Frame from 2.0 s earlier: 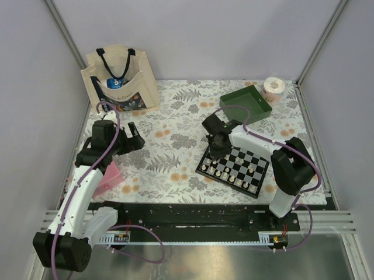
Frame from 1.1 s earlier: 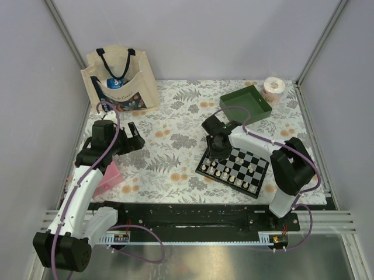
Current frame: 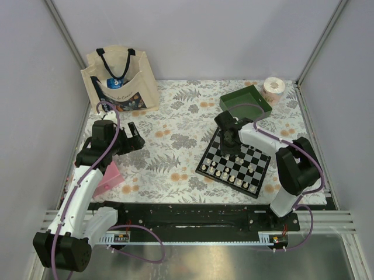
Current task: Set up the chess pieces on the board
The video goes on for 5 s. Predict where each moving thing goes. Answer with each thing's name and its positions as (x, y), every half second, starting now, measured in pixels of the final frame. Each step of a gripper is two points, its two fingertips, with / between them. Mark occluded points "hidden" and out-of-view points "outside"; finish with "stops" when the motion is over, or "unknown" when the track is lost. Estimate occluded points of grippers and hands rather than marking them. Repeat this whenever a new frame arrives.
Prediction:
white pawn: (227, 157) (228, 157) (227, 160) (224, 163) (221, 166) stops
robot's right gripper: (225, 155)/(230, 155) (227, 157)/(228, 157) (227, 159)/(228, 159) (221, 162)/(222, 162) (220, 165)/(221, 165) (220, 166)/(221, 166) (219, 165)/(224, 165) (224, 154)/(232, 154) (238, 153)/(246, 154) (237, 156)/(244, 157) (236, 158)/(241, 159)

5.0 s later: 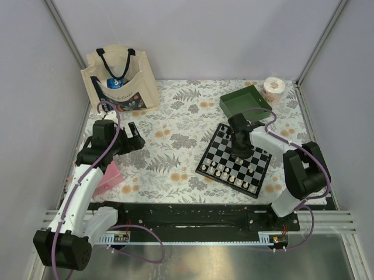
white pawn: (237, 159) (237, 159) (237, 159) (237, 159) (237, 159) (238, 164) (237, 169) (235, 172) stops
robot's right gripper: (236, 158)/(242, 158) (236, 156)/(239, 157) (235, 157)/(239, 157) (236, 157)/(239, 157) (237, 157)/(238, 157) (237, 157)/(238, 157) (238, 168)/(239, 168) (235, 170)/(236, 170) (233, 171)/(236, 171) (235, 164)/(242, 164) (238, 160)/(245, 161)

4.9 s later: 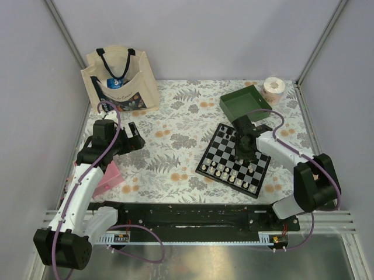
white pawn: (241, 161) (241, 161) (241, 162) (243, 174) stops
robot's right gripper: (238, 160)/(245, 160) (239, 159)/(243, 160) (241, 160)/(242, 160) (244, 172)/(245, 172) (243, 173)/(244, 173) (241, 173)/(243, 173) (242, 168)/(248, 169) (248, 165)/(255, 166) (249, 166)/(254, 167) (250, 169)/(254, 170) (250, 169)/(251, 169)

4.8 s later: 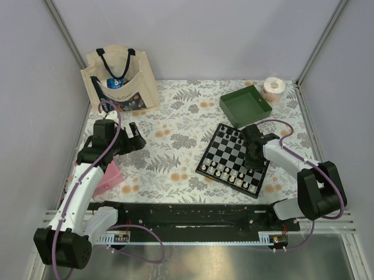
white pawn: (251, 170) (250, 174) (249, 177) stops
white pawn: hidden hidden hidden hidden (251, 167) (251, 167) (251, 167) (251, 167) (251, 168) (252, 173) (254, 178)
robot's right gripper: (250, 170)/(252, 170) (249, 169)/(250, 169) (249, 177)/(250, 177) (248, 177)/(249, 177) (248, 175)/(253, 176) (249, 165)/(255, 166) (249, 163)/(253, 164) (250, 166)/(253, 167) (250, 166)/(252, 166) (253, 173)/(255, 173) (255, 180)/(256, 180)

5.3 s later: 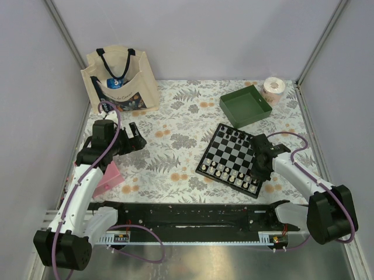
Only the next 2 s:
robot's right gripper: (255, 180)/(256, 181) (254, 181)/(257, 182) (253, 174)/(263, 178) (264, 148)/(283, 158) (265, 135)/(281, 147)

